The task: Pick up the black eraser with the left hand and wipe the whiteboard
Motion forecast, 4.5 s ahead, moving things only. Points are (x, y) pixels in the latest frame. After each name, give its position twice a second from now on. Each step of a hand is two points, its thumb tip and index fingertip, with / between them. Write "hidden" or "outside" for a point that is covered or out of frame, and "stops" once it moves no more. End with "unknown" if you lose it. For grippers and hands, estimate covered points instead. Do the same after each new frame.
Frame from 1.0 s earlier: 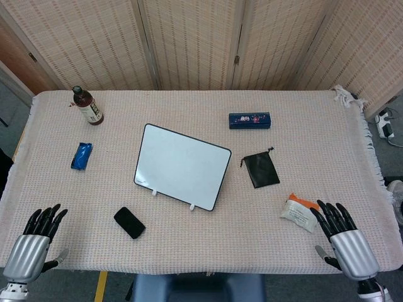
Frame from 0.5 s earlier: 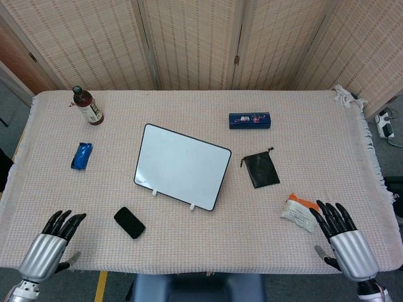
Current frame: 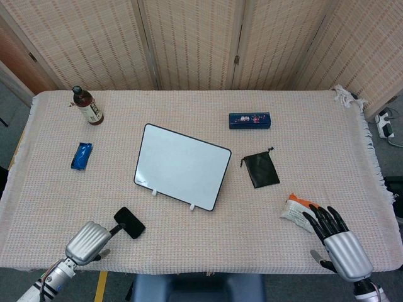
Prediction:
black eraser: (130, 223) (130, 223) (130, 223) (130, 223) (130, 220) (140, 203) (161, 187) (174, 179) (179, 177) (181, 177)
left robot hand: (108, 250)/(123, 225) (117, 241)/(131, 219) (120, 236)/(134, 214) (122, 234)/(136, 213) (123, 230)/(138, 209) (134, 213)/(143, 192) (158, 198)/(163, 176) (172, 189)/(176, 167) (177, 188)/(181, 166) (180, 191)/(187, 163)
right robot hand: (312, 251)/(303, 213) (314, 246)/(309, 207) (316, 242)/(311, 204) (317, 241)/(313, 202) (317, 240)/(314, 201) (317, 241)/(314, 202) (322, 242)/(320, 202) (327, 242)/(326, 202) (329, 241)/(329, 201) (330, 242)/(330, 202)

